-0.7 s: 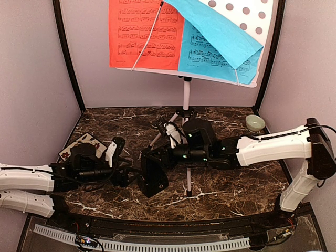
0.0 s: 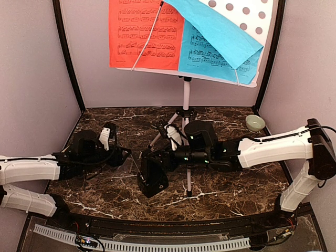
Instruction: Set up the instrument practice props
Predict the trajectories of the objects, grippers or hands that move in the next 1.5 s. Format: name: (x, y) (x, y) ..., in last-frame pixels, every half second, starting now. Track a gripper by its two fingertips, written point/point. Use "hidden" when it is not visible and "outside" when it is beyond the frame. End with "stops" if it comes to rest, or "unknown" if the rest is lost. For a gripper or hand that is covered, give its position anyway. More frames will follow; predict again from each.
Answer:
metronome pendulum rod: (138, 168) (144, 168) stops
robot's left gripper: (120, 148)/(130, 151) (105, 125)/(116, 123) (108, 126)/(120, 124) (103, 115)/(119, 112)
robot's right gripper: (149, 157)/(154, 154) (149, 158)/(154, 154) (145, 149)/(157, 139) (174, 128)/(190, 117)

